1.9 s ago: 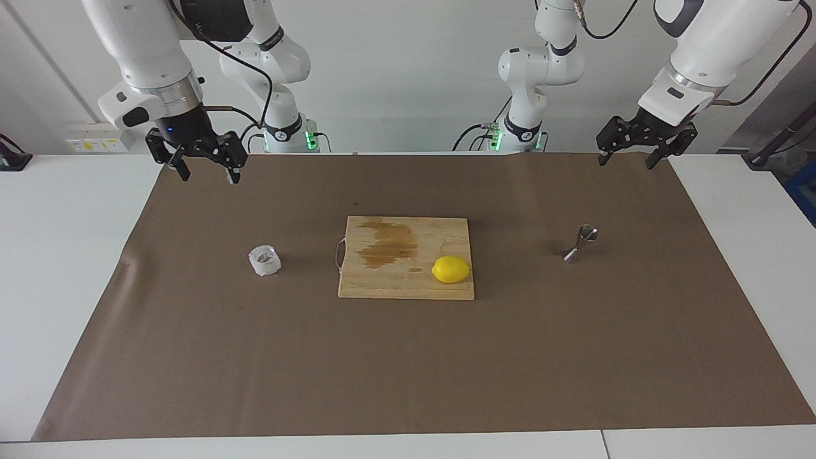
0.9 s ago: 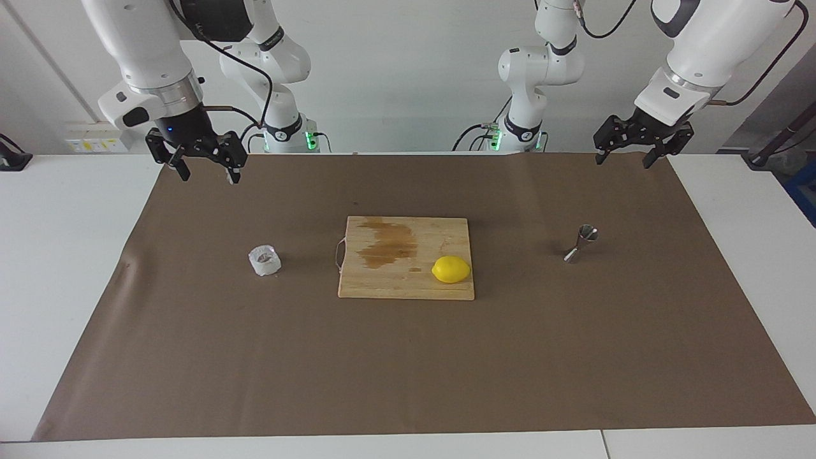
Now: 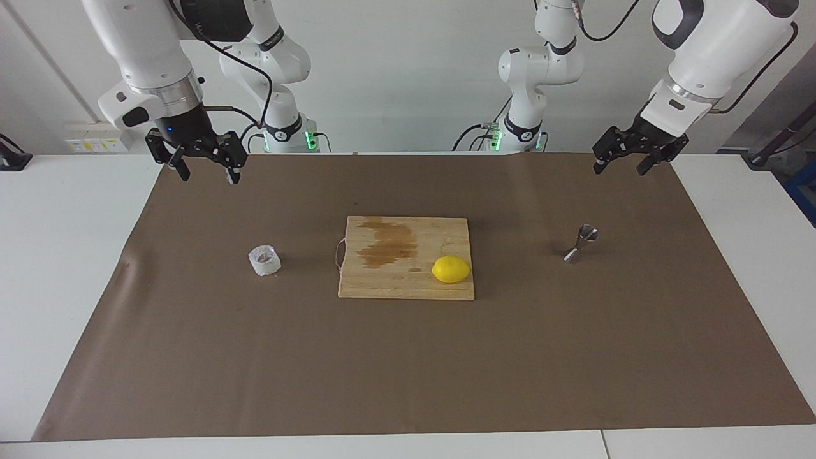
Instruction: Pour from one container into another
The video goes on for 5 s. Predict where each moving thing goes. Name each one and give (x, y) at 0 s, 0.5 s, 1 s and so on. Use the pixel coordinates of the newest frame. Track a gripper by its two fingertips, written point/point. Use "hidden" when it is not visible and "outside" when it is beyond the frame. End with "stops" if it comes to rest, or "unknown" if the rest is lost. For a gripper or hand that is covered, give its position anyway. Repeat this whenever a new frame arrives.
robot's left gripper: (600, 170)/(640, 171) (591, 187)/(617, 178) (591, 207)/(604, 187) (594, 225)/(597, 199) (581, 239)/(585, 212) (591, 245)/(595, 217) (588, 251)/(592, 224) (587, 252)/(591, 224) (583, 250)/(589, 223) (586, 250)/(592, 223) (581, 244)/(587, 223)

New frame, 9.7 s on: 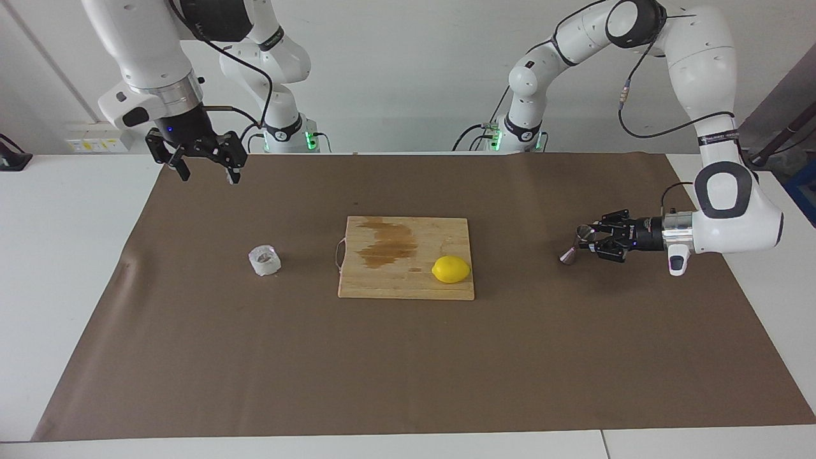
metal jigger: (576, 245) (556, 242) (499, 241) (435, 240) (395, 241) (394, 245) (399, 247) stops
robot's left gripper: (581, 245)/(584, 231) (565, 242)/(566, 227) (508, 243)/(508, 225) (439, 252)/(435, 233) (392, 240)/(387, 224) (402, 248)/(396, 233) (402, 248)/(396, 233) (405, 250)/(397, 231) (392, 241)/(385, 211) (372, 198)/(381, 168) (412, 171)/(433, 145)
robot's right gripper: (188, 177)/(235, 179) (188, 177)/(235, 179) (188, 177)/(235, 179) (188, 177)/(235, 179) (188, 177)/(235, 179) (188, 177)/(235, 179) (188, 177)/(235, 179) (188, 177)/(235, 179) (190, 176)/(236, 179) (183, 195)/(232, 184) (206, 221)/(238, 193)

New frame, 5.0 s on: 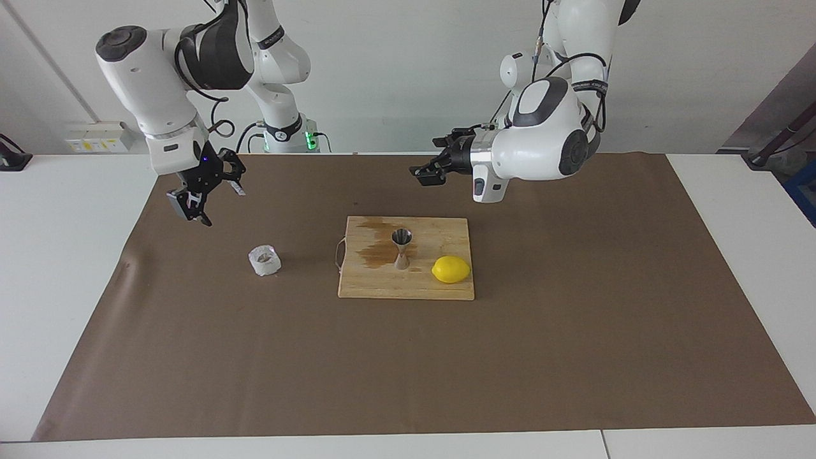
small clear glass: (265, 260) (265, 260) (265, 260) (265, 260) (265, 260) (273, 258) (279, 256) (329, 246) (353, 241) (371, 242) (376, 245)
robot's left gripper: (415, 171)/(436, 145) (461, 194)/(490, 179) (499, 204)/(539, 202) (538, 187)/(580, 180) (589, 173)/(632, 168) (605, 172)/(648, 169) (591, 168)/(633, 169) (583, 167)/(625, 169) (595, 168)/(636, 168) (597, 169)/(638, 168) (604, 169)/(644, 168)
robot's right gripper: (208, 222)/(239, 194) (233, 256)/(246, 225) (248, 265)/(257, 236) (258, 271)/(267, 242) (264, 270)/(271, 250) (271, 268)/(276, 252) (306, 261)/(311, 245) (327, 257)/(333, 241) (349, 252)/(354, 237) (369, 254)/(371, 240) (374, 252)/(374, 239)

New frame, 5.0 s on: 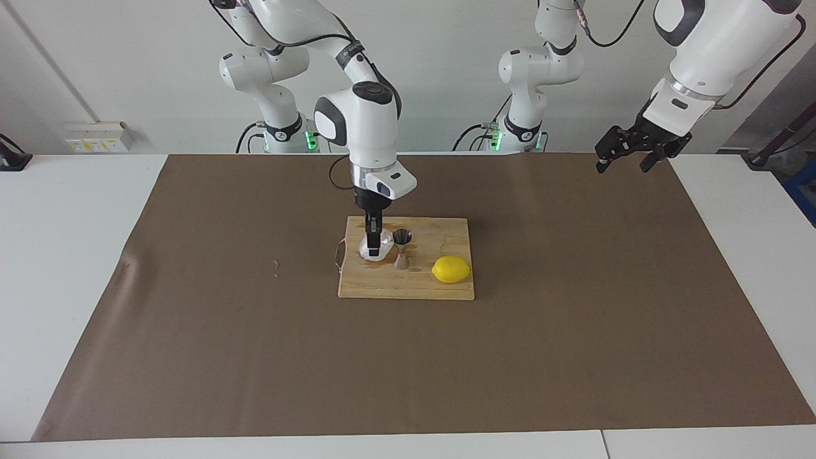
small clear glass: (376, 245) (377, 244) (379, 231) (379, 233) (382, 233) (385, 230) (384, 231) (380, 234) (348, 243) (309, 251) (284, 255)
robot's right gripper: (374, 251)/(373, 239) (376, 242)/(375, 230) (376, 238)/(377, 226) (380, 241)/(378, 230) (379, 243)/(377, 231) (384, 238)/(381, 227) (380, 240)/(380, 227) (378, 243)/(380, 229) (342, 257)/(346, 240) (306, 266)/(307, 250) (279, 266)/(280, 251)

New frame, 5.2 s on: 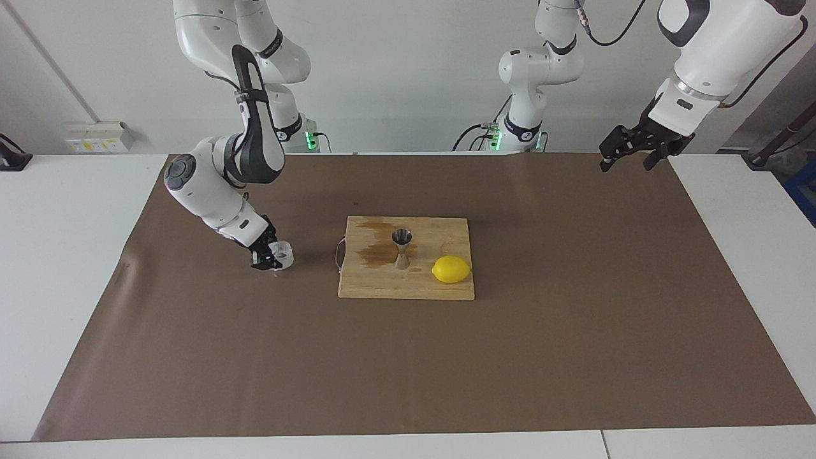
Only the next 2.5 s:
robot's right gripper: (273, 267)/(275, 246) (247, 259)/(255, 228) (201, 246)/(233, 214) (195, 208)/(242, 192) (207, 173)/(254, 177) (193, 169)/(239, 175)

